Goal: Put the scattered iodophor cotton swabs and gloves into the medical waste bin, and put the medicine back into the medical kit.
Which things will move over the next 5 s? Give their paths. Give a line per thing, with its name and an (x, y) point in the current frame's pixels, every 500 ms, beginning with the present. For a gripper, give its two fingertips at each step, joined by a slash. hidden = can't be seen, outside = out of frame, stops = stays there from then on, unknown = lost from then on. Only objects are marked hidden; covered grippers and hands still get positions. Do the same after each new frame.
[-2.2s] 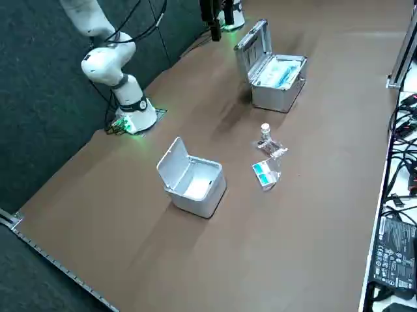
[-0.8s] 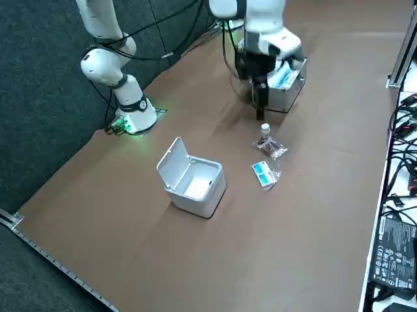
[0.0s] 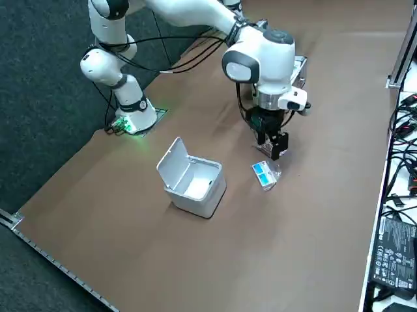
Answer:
clear glove packet with blue and white label: (267, 174) (267, 174) (267, 174) (268, 174) (270, 176) (270, 174) (268, 165) (266, 155) (249, 154) (219, 161) (203, 171)
black two-finger gripper: (274, 159)/(261, 144) (275, 170)/(262, 156) (277, 180)/(262, 169) (276, 183)/(264, 174) (275, 182)/(268, 177) (273, 177)/(269, 175) (269, 167)/(266, 164) (266, 157)/(263, 154) (248, 154)/(245, 151) (216, 159)/(213, 156) (203, 161)/(197, 155)

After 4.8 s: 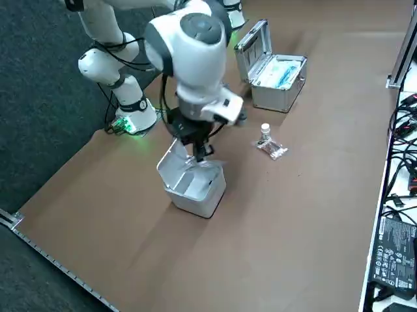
clear glove packet with blue and white label: (204, 164) (202, 178) (201, 192) stops
black two-finger gripper: (200, 161)/(197, 159) (207, 161)/(197, 150) (213, 161)/(196, 142) (244, 143)/(227, 126) (263, 134)/(248, 119) (261, 144)/(248, 131) (261, 144)/(252, 132) (261, 145)/(254, 135) (260, 145)/(255, 138) (260, 146)/(257, 142) (262, 141)/(260, 138)

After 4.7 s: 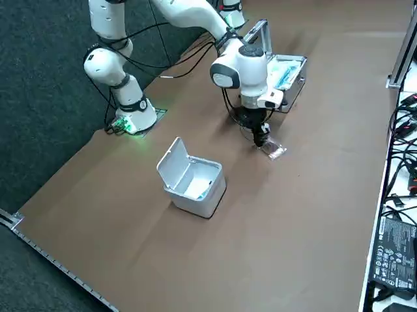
clear packet of iodophor cotton swabs: (271, 148) (277, 140) (263, 143) (239, 152) (221, 161) (207, 170) (194, 179) stops
black two-finger gripper: (259, 146)/(257, 143) (263, 139)/(261, 136) (249, 140)/(246, 137) (225, 145)/(223, 141) (209, 152)/(207, 149) (197, 160)/(195, 157) (186, 168)/(183, 166) (214, 153)/(213, 147) (243, 138)/(243, 129) (267, 127)/(268, 115) (264, 135)/(266, 124)

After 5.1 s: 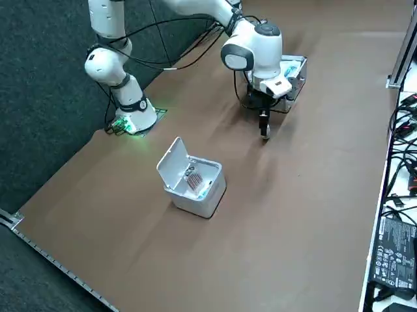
small white medicine bottle: (265, 131) (269, 120) (273, 109) (276, 97) (282, 81) (287, 66) (291, 68) (294, 71) (294, 73) hidden hidden
black two-finger gripper: (263, 136)/(266, 125) (267, 125)/(269, 115) (270, 113)/(272, 104) (274, 100)/(276, 93) (279, 84)/(282, 78) (285, 68)/(288, 62) (289, 71)/(293, 65) (292, 75)/(297, 67) (292, 74)/(299, 64) (289, 61)/(297, 49) (284, 48)/(292, 35)

